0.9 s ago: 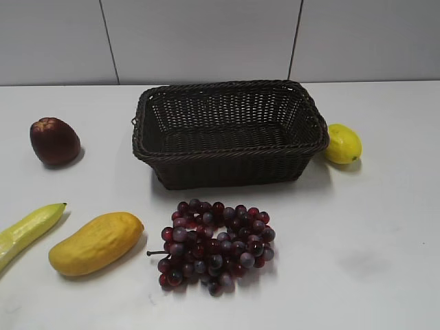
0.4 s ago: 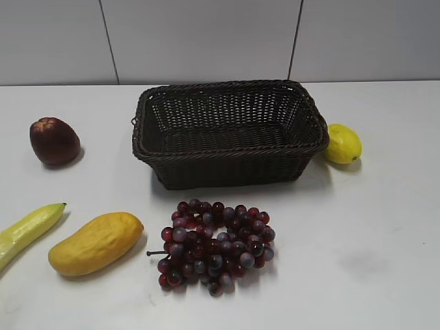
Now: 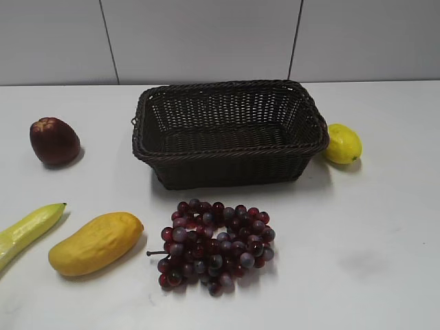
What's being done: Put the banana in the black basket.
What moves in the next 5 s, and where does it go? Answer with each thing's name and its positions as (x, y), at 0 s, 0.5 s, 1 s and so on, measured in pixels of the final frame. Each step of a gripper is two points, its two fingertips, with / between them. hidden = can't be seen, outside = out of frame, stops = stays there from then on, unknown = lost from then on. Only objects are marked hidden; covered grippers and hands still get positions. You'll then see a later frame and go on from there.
yellow banana: (19, 238) (19, 238) (19, 238) (19, 238) (20, 238) (18, 174) (23, 76) (93, 28) (200, 55) (208, 112) (195, 134)
robot's left gripper: outside outside outside outside/(8, 253) outside/(21, 271) outside/(14, 240) outside/(14, 77) outside/(116, 4) (195, 53)/(208, 77) (199, 66)/(215, 97) (158, 45)/(180, 74)

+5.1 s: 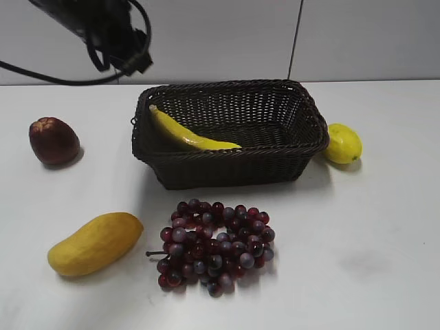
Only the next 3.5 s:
robot's left gripper: (125, 43)/(149, 66) outside/(13, 75) outside outside outside outside stops

